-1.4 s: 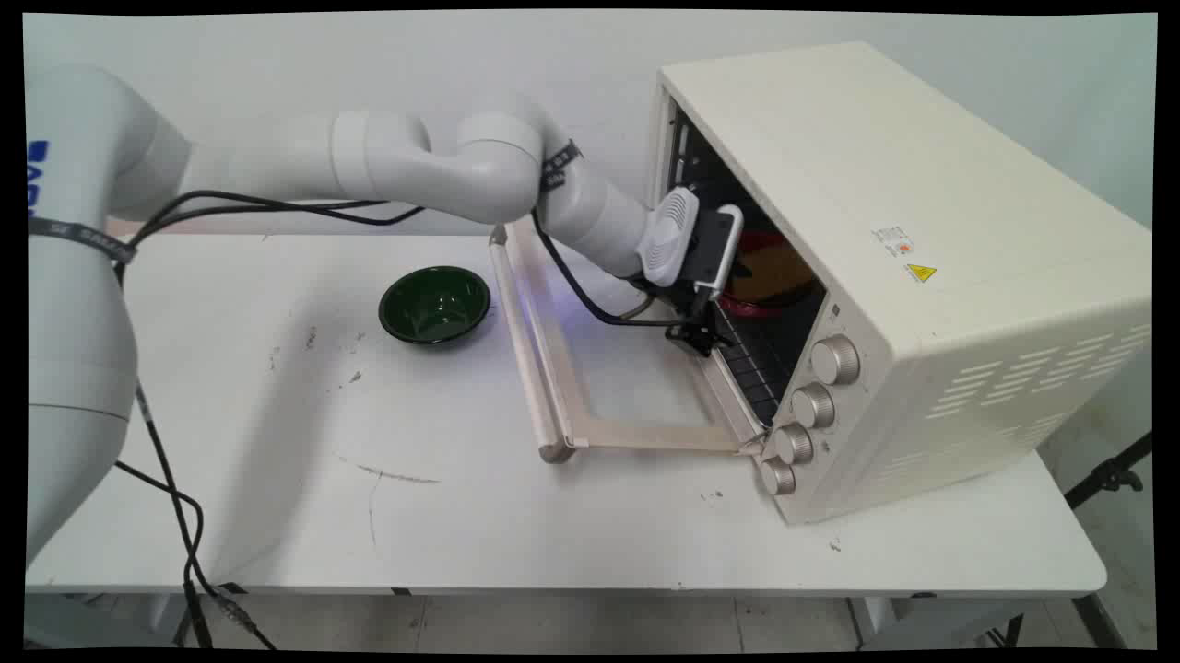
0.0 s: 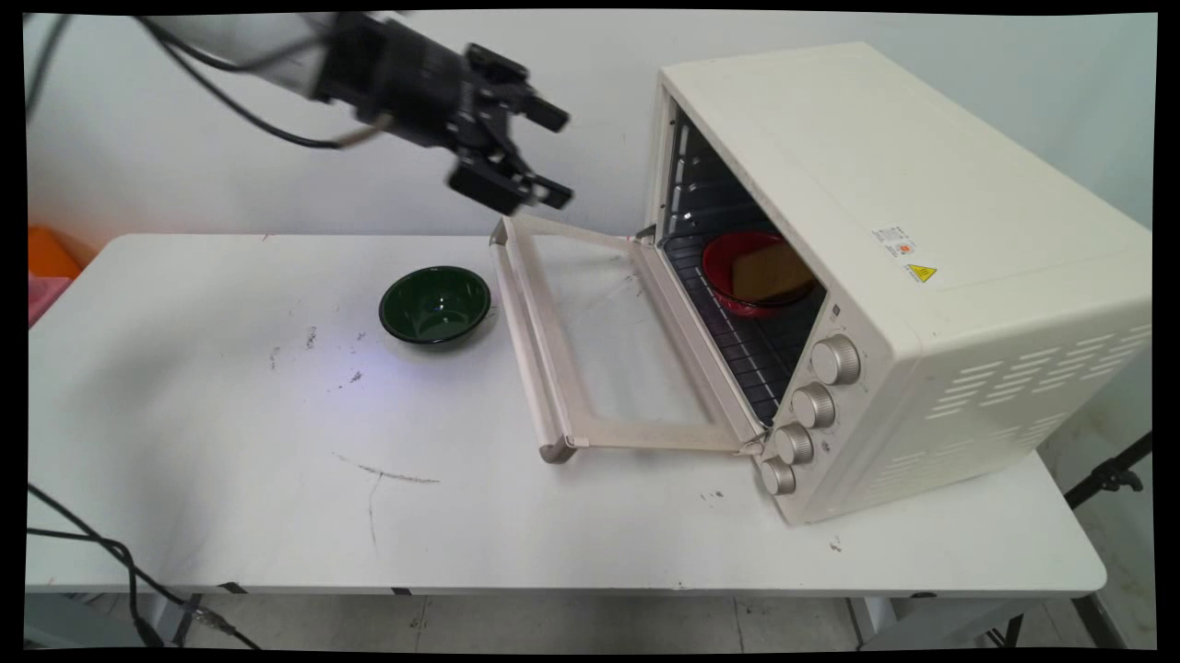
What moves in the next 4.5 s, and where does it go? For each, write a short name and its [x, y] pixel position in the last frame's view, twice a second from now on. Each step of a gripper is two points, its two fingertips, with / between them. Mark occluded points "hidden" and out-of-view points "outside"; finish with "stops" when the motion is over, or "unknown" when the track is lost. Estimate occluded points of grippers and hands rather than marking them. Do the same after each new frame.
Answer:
oven door with glass window and handle: [612, 337] [612, 337] [612, 337] [612, 337] [612, 337] [612, 337] [613, 335] [619, 324] [633, 306] [657, 285]
black two-finger gripper: [564, 123]/[568, 199] [441, 152]/[435, 223] [388, 226]/[382, 289] [414, 282]/[415, 340] [451, 313]/[464, 366] [490, 330]/[505, 380] [524, 343]/[540, 382] [548, 335]/[560, 363] [573, 308]/[581, 328] [598, 266]/[603, 281]

